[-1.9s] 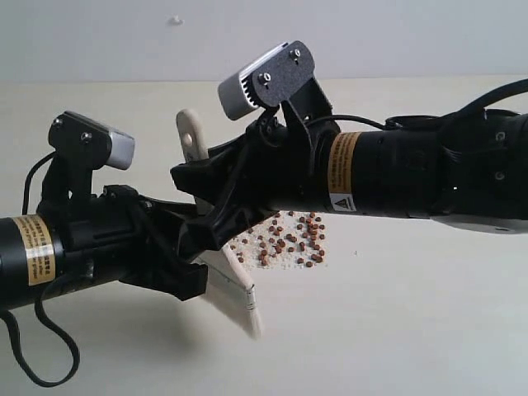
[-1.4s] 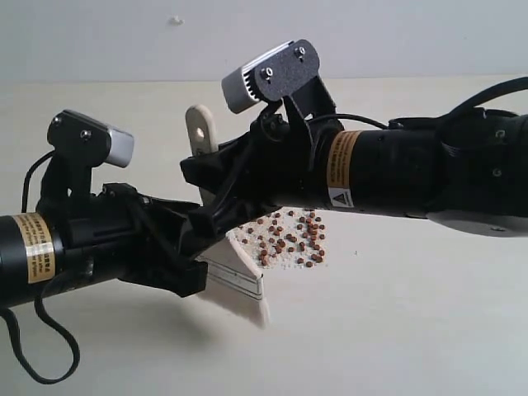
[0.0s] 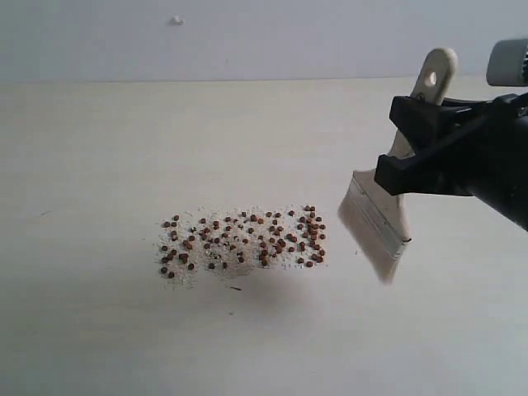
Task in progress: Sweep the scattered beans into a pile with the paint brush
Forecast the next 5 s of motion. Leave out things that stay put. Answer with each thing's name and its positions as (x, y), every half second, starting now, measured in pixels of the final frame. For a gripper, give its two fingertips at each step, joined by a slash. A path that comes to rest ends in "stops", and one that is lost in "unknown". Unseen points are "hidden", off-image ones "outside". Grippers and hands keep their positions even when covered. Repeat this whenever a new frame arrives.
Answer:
wooden paint brush: (394, 180) (408, 175) (426, 171) (435, 173) (427, 178) (423, 176) (409, 183) (389, 195) (355, 196) (339, 196) (335, 194)
robot's right gripper: (393, 107)/(405, 104) (426, 83)/(439, 82) (427, 99)/(439, 98) (454, 107)/(467, 106) (434, 118)/(446, 117) (429, 126)/(441, 125) (438, 125)/(450, 125) (403, 131)/(414, 131) (360, 131)/(369, 132) (353, 131)/(363, 133) (353, 132)/(362, 134)

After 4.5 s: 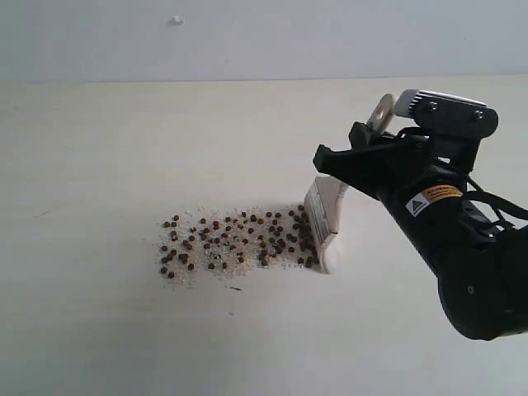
wooden paint brush: (339, 196) (335, 194) (340, 187) (355, 180) (374, 165) (374, 176) (365, 156) (361, 140) (355, 151) (331, 166) (311, 176)
robot's right gripper: (353, 131)/(363, 133) (353, 132)/(362, 134) (357, 120)/(367, 121) (368, 114)/(379, 115) (384, 99)/(395, 99) (395, 114)/(406, 115) (370, 80)/(381, 80) (365, 84)/(375, 83) (355, 96)/(365, 94) (330, 106)/(339, 104) (297, 129)/(304, 128)

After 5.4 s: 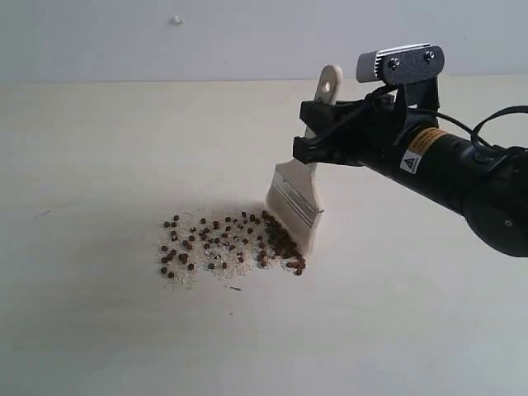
wooden paint brush: (303, 174) (349, 171) (378, 186) (374, 181) (365, 196) (326, 200) (308, 200) (304, 199) (308, 196) (316, 190) (335, 185)
robot's right gripper: (302, 110)/(310, 108) (362, 106)/(371, 106) (399, 124)/(408, 126) (377, 119)/(387, 120) (375, 134)/(385, 135) (347, 139)/(357, 141) (319, 137)/(328, 139) (319, 138)/(328, 139) (323, 134)/(333, 136) (328, 131)/(338, 132) (336, 117)/(346, 117)

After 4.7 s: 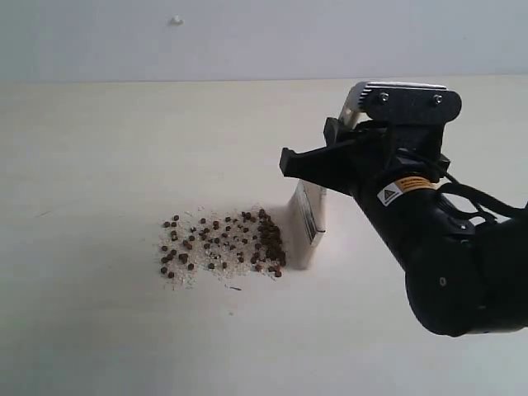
wooden paint brush: (319, 186) (346, 185) (332, 170) (265, 182) (205, 190) (177, 192) (183, 199) (188, 206) (199, 207) (195, 204) (177, 210)
robot's right gripper: (329, 126)/(339, 126) (359, 124)/(370, 125) (347, 106)/(358, 107) (270, 113)/(280, 114) (210, 129)/(220, 129) (167, 135)/(178, 134) (156, 139)/(167, 139) (184, 155)/(194, 155) (207, 143)/(217, 142) (196, 140)/(206, 139) (168, 133)/(180, 131)

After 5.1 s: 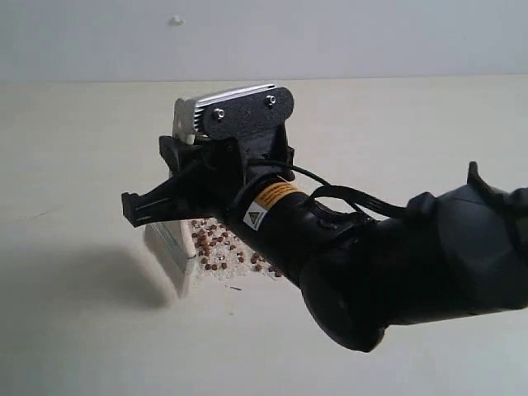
wooden paint brush: (173, 211) (179, 233) (213, 229) (218, 225) (212, 214) (215, 217) (226, 175) (258, 169) (269, 192) (271, 198) (271, 199)
robot's right gripper: (164, 144)/(175, 141) (175, 165)/(185, 163) (211, 162)/(222, 160) (218, 159)/(228, 156) (204, 137)/(215, 134) (191, 157)/(202, 152) (193, 121)/(204, 113) (230, 108)/(240, 101) (263, 114)/(273, 112) (265, 128)/(275, 126) (265, 129)/(275, 127)

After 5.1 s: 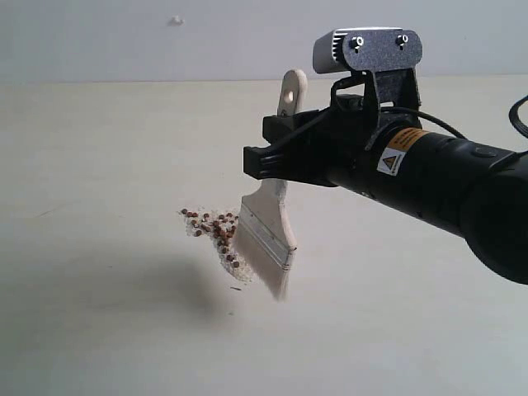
wooden paint brush: (271, 200) (263, 184) (237, 158) (196, 120) hidden hidden (155, 117) (161, 141) (168, 150) (175, 154) (182, 158)
robot's right gripper: (265, 129)/(275, 127) (265, 128)/(275, 127) (264, 68)/(274, 71) (216, 45)/(228, 50) outside (168, 28)/(181, 31) (145, 75)/(156, 77) (151, 92)/(161, 94) (168, 101)/(178, 102) (171, 108)/(180, 108) (174, 113)/(183, 112)

